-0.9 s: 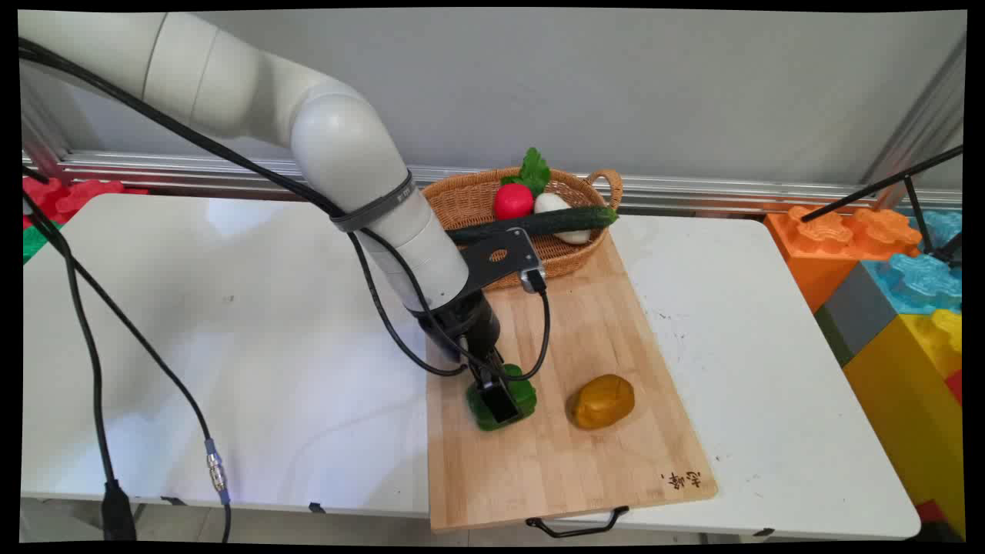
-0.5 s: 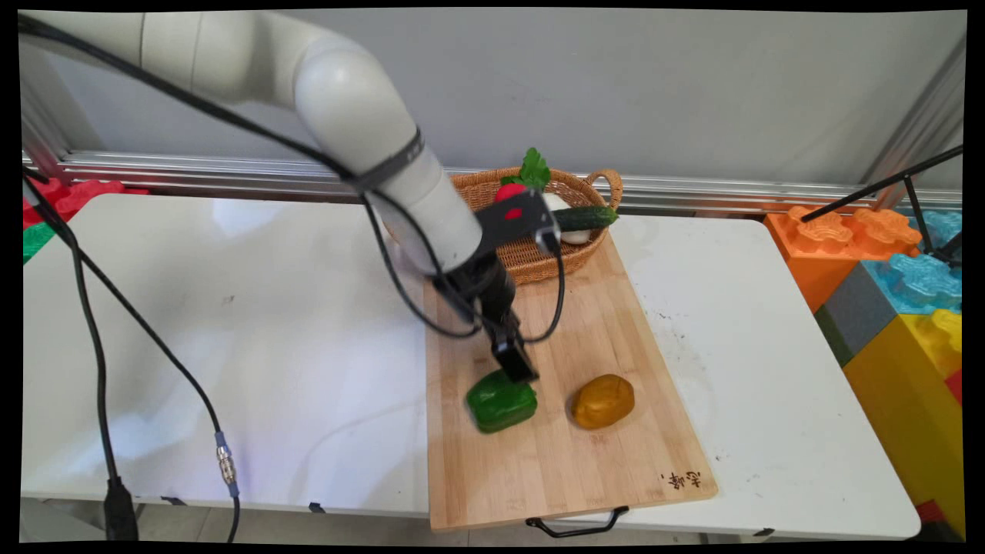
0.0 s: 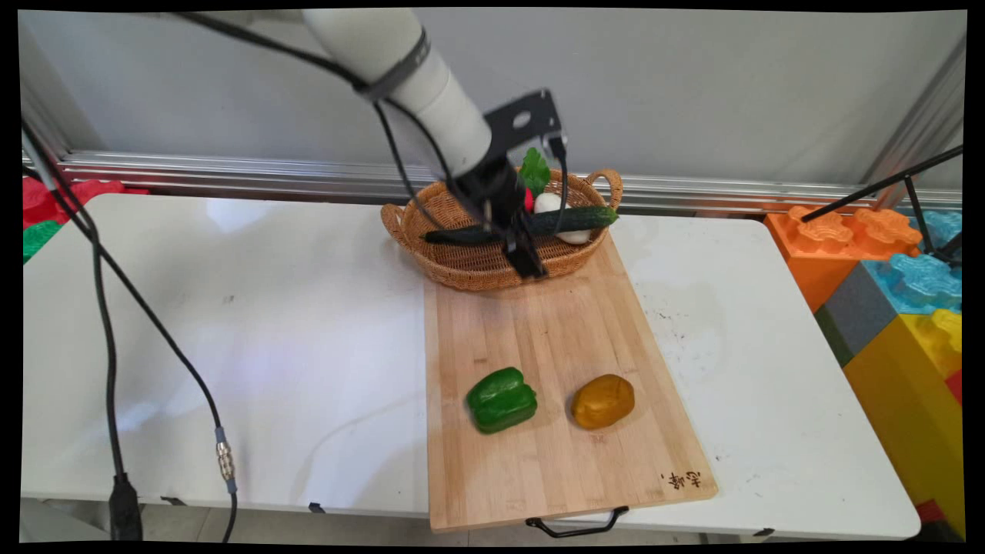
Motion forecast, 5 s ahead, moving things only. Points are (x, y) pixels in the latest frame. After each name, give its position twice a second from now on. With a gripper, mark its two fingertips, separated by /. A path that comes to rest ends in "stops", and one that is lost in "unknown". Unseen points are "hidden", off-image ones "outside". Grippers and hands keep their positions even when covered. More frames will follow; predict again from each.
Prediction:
long green cucumber: (528, 225) (528, 225) (528, 225) (529, 223) (532, 218) (535, 212) (554, 200) (587, 207) (590, 255) (565, 297) (563, 324)
robot gripper: (534, 277)/(520, 243) (518, 231)/(509, 203) (518, 232)/(510, 205) (517, 235)/(510, 210) (521, 229)/(515, 207) (525, 222)/(520, 205) (544, 209)/(539, 193) (576, 218)/(569, 200) (580, 268)/(572, 248) (561, 307)/(554, 289) (563, 337)/(553, 308)

